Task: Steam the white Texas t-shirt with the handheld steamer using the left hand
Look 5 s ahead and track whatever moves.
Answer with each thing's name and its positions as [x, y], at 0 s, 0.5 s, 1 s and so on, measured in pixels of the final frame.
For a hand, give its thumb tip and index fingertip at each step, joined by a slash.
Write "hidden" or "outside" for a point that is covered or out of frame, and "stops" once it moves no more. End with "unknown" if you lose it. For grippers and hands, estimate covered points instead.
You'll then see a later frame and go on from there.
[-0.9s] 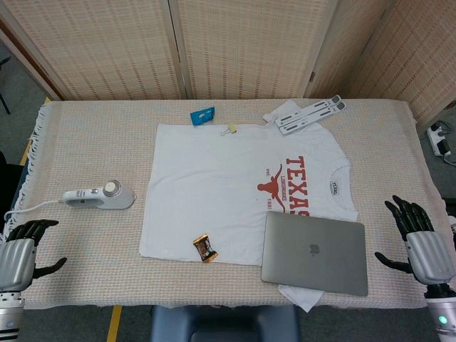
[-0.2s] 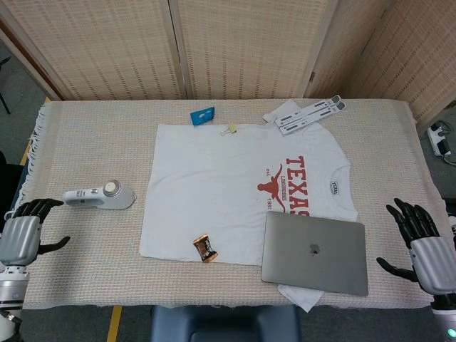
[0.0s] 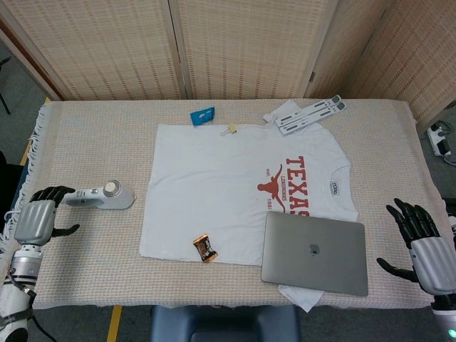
white handheld steamer: [102, 197] [102, 197] [102, 197] [104, 192] [121, 190] [164, 195] [188, 202] [170, 192] [150, 184] [170, 193] [196, 205]
left robot hand: [79, 226]/[75, 190] [93, 204]/[91, 181] [90, 202]/[86, 188] [93, 199]/[88, 188] [110, 198]/[105, 185] [151, 200]/[149, 186] [176, 206]/[178, 191] [160, 197]/[160, 183] [140, 191]/[138, 178] [159, 198]/[158, 185] [185, 207]/[187, 194]
right robot hand: [377, 259]/[386, 206] [379, 259]/[389, 206] [376, 261]/[384, 207] [356, 261]/[356, 209] [300, 246]/[281, 219] [263, 246]/[240, 231] [259, 249]/[237, 236] [259, 253]/[238, 239] stops

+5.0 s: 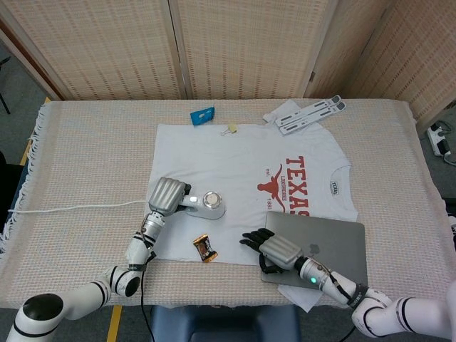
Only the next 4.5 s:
white handheld steamer: [196, 205] [168, 192] [143, 185] [164, 195] [170, 207] [152, 224] [125, 212] [92, 198] [90, 201] [88, 202]
left robot hand: [185, 207]/[187, 194] [158, 197]/[157, 183] [133, 190]/[130, 177] [153, 198]/[153, 185] [157, 208]/[160, 195] [138, 224]/[143, 211] [113, 214]/[115, 199] [82, 206]/[77, 192] [77, 215]/[67, 183] [75, 220]/[61, 177]
right robot hand: [261, 255]/[239, 242] [260, 257]/[239, 245] [261, 258]/[239, 246] [262, 257]/[240, 245] [262, 258]/[241, 246] [262, 261]/[241, 248] [267, 252]/[244, 237] [293, 234]/[269, 214] [307, 230]/[284, 208] [315, 228]/[293, 204]

